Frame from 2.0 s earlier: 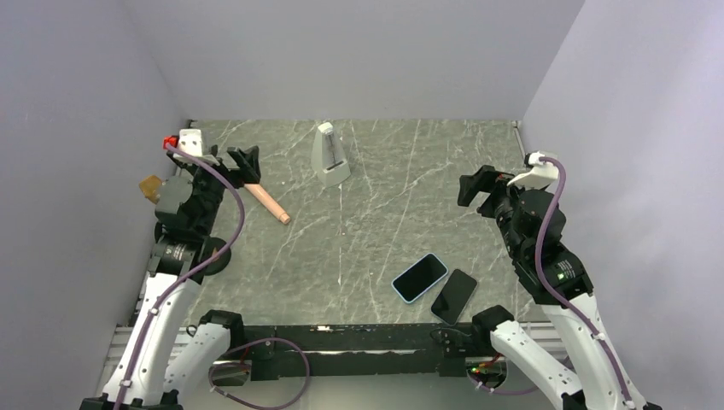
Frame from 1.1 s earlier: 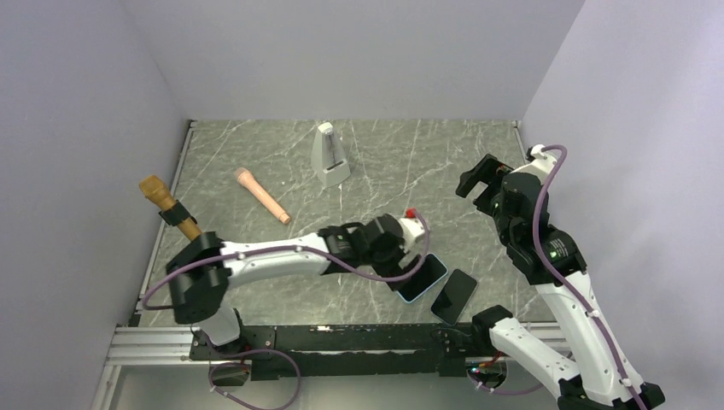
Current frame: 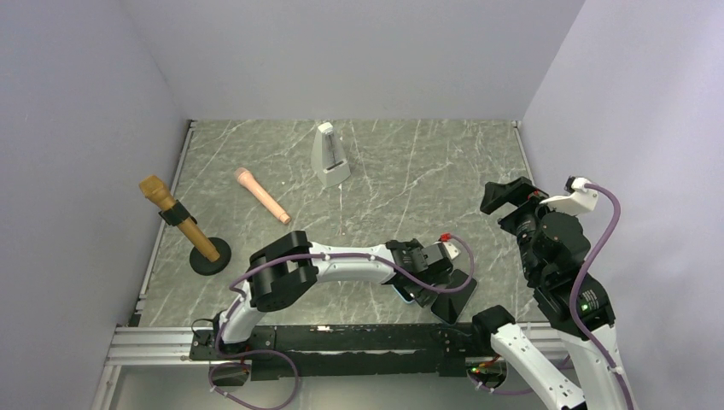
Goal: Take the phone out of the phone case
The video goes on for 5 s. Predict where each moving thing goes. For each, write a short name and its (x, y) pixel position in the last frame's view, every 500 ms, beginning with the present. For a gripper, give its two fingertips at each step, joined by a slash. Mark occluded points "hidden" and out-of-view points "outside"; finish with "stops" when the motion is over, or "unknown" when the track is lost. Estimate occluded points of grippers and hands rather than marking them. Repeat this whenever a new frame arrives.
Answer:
black-screen phone: (420, 277) (408, 275) (386, 271) hidden (350, 239) stops
light blue phone case: (420, 277) (408, 275) (386, 271) hidden (350, 239) stops
robot's left gripper: (402, 271)/(424, 296) (408, 272)/(425, 291) (378, 263)/(393, 283) (356, 219)/(357, 219) (328, 214)/(356, 229) (279, 191)/(314, 202) (233, 187)/(274, 198) (223, 189)/(266, 198) (222, 189)/(264, 198) (233, 189)/(273, 198) (232, 189)/(272, 198)
robot's right gripper: (489, 182)/(522, 200) (488, 183)/(521, 201) (493, 183)/(526, 203) (447, 184)/(479, 198) (426, 192)/(457, 198) (363, 246)/(381, 220) (346, 253)/(349, 223) (337, 257)/(336, 228) (334, 249)/(334, 247) (341, 249)/(348, 219) (342, 250)/(345, 220)

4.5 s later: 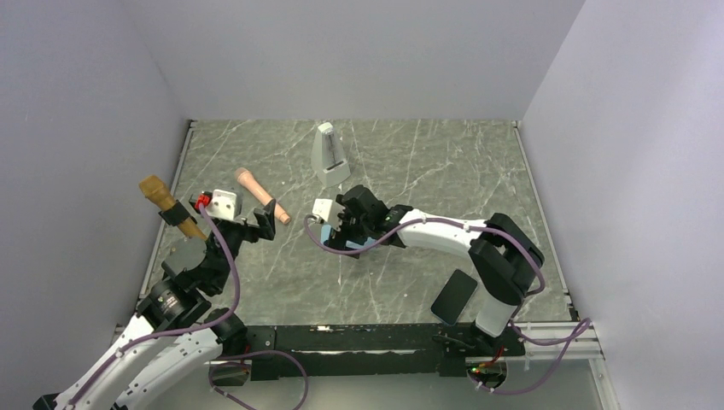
robot's left gripper: (233, 189)/(273, 198) (232, 189)/(272, 198) (231, 190)/(271, 199) (232, 190)/(272, 199) (237, 190)/(277, 199) (280, 206)/(314, 213) (324, 217)/(344, 241) (348, 218)/(353, 247) (346, 225)/(351, 253) stops
robot's right gripper: (341, 249)/(348, 219) (343, 250)/(345, 220) (346, 251)/(345, 223) (344, 248)/(343, 239) (345, 252)/(348, 225) (366, 208)/(390, 193) (407, 200)/(437, 197) (419, 209)/(450, 203) (421, 212)/(451, 205) (421, 212)/(451, 205) (423, 214)/(453, 211)

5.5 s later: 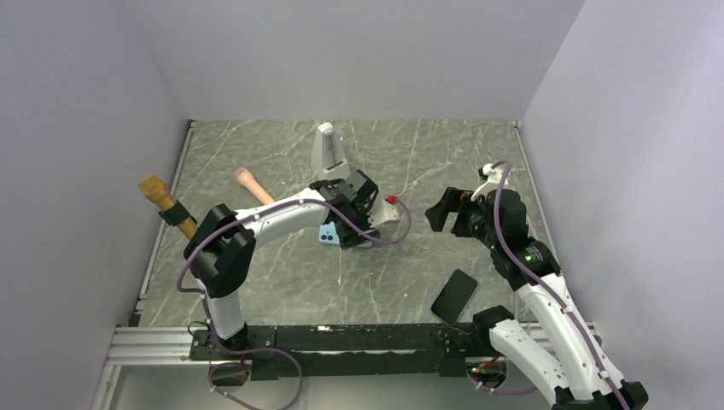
black-screen phone: (346, 233) (346, 233) (346, 233) (346, 233) (347, 234) (350, 236) (350, 236) (350, 237) (351, 243) (352, 244) (344, 248)
light blue phone case: (346, 233) (346, 233) (346, 233) (346, 233) (347, 234) (350, 236) (350, 236) (350, 237) (351, 243) (352, 244) (344, 248)
robot's left gripper: (347, 221)/(352, 244) (312, 212)/(330, 222) (311, 254)/(326, 247) (318, 248)/(328, 237) (321, 237)/(328, 229) (321, 236)/(328, 227) (302, 244)/(316, 227) (282, 250)/(301, 227) (293, 251)/(312, 228) (313, 254)/(325, 229) (325, 247)/(331, 234)
robot's right gripper: (428, 211)/(458, 214) (402, 225)/(426, 228) (355, 228)/(371, 225) (345, 226)/(361, 218) (343, 243)/(361, 227) (340, 247)/(360, 228) (342, 249)/(360, 229) (342, 248)/(357, 229) (344, 256)/(359, 236) (343, 251)/(359, 233) (337, 258)/(352, 241)

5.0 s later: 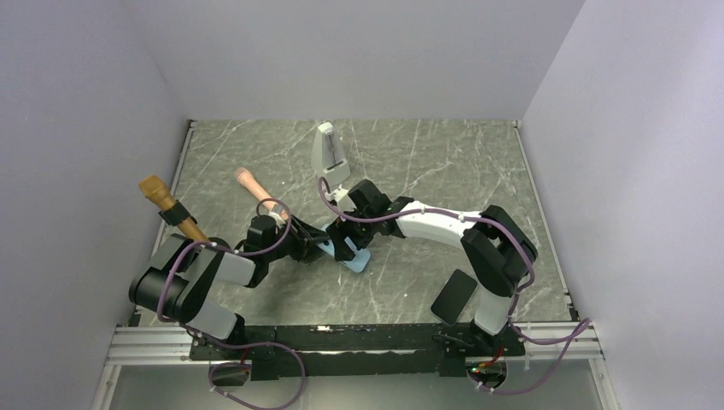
black-screen phone: (344, 248) (339, 242) hidden (332, 249) (346, 234) (363, 222) (381, 214) (384, 211) (386, 214) (377, 217) (374, 222)
light blue phone case: (344, 248) (339, 242) hidden (332, 249) (346, 234) (363, 222) (381, 214) (384, 211) (386, 214) (377, 217) (374, 222)
robot's left gripper: (327, 246)/(331, 235) (328, 240)/(329, 237) (314, 246)/(316, 243) (297, 254)/(314, 227) (300, 208)/(317, 197) (335, 202)/(347, 209) (354, 231)/(361, 235) (373, 240)/(376, 242) (381, 243)/(382, 243) (372, 246)/(373, 247) (367, 251)/(368, 252)
robot's right gripper: (337, 258)/(351, 242) (336, 257)/(356, 236) (316, 254)/(333, 239) (330, 252)/(332, 250) (348, 236)/(350, 235) (355, 225)/(356, 225) (372, 213)/(373, 213) (375, 211)/(375, 210) (378, 215)/(378, 215) (386, 213)/(392, 205) (390, 206)/(389, 203)

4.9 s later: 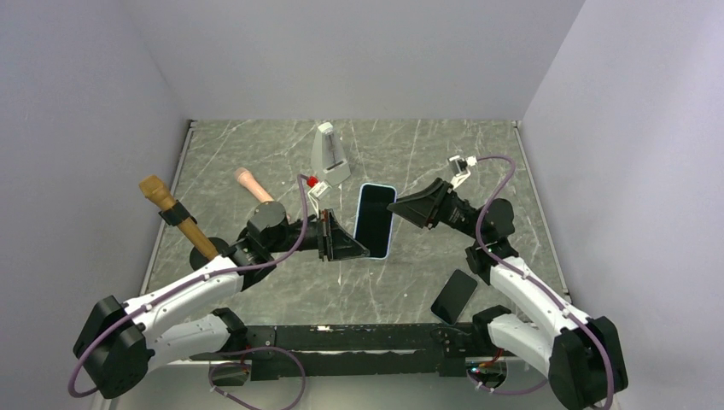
black-screen phone: (374, 221) (370, 227) (366, 234) (359, 230) (353, 225) (346, 219) (342, 214) (340, 213) (336, 212) (330, 212) (324, 213)
light blue phone case: (374, 221) (370, 227) (366, 234) (359, 230) (353, 225) (346, 219) (342, 214) (340, 213) (336, 212) (330, 212) (324, 213)
robot's left gripper: (369, 250)/(369, 251) (367, 250)/(368, 251) (355, 231)/(360, 235) (358, 207)/(360, 209) (362, 213)/(363, 213) (356, 200)/(357, 200) (349, 186)/(350, 186) (349, 187)/(349, 187) (347, 186)/(348, 186) (345, 185)/(345, 186) (338, 189)/(337, 190)
robot's right gripper: (389, 205)/(389, 202) (383, 217)/(381, 213) (368, 232)/(367, 231) (359, 245)/(358, 244) (353, 239)/(352, 238) (357, 243)/(357, 230) (355, 252)/(353, 248) (358, 251)/(354, 246) (354, 247)/(353, 245) (349, 246)/(348, 245) (338, 251)/(336, 248)

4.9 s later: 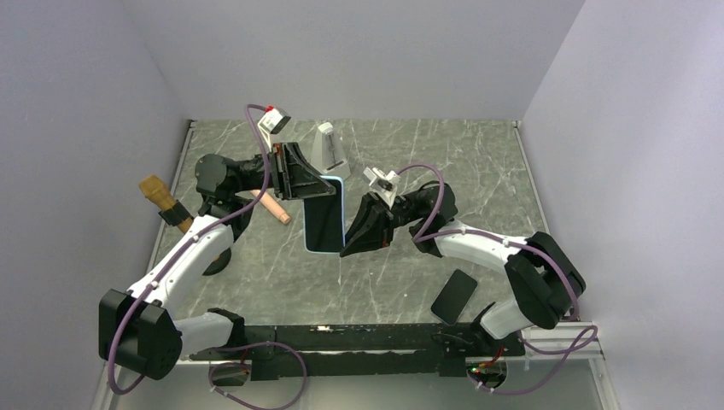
black-screen phone: (324, 215) (328, 200) (340, 189) (372, 179) (382, 175) (384, 175) (381, 175) (364, 181) (339, 188) (332, 194) (328, 197)
light blue phone case: (324, 215) (328, 200) (340, 189) (372, 179) (382, 175) (384, 175) (381, 175) (367, 178) (340, 186) (333, 192) (329, 195)
robot's left gripper: (338, 189)/(337, 190) (338, 181)/(336, 181) (342, 152)/(341, 152) (376, 143)/(375, 143) (381, 141)/(380, 141) (384, 140)/(382, 140) (383, 140)/(381, 140) (364, 145)/(361, 145) (348, 154)/(348, 155) (336, 163)/(338, 165) (334, 166)/(336, 167)
robot's right gripper: (339, 250)/(337, 248) (331, 242)/(331, 240) (356, 229)/(360, 214) (369, 224)/(372, 213) (378, 218)/(380, 209) (375, 217)/(377, 209) (372, 214)/(373, 213) (360, 206)/(359, 205) (368, 221)/(377, 213) (356, 223)/(357, 220) (345, 226)/(345, 224)

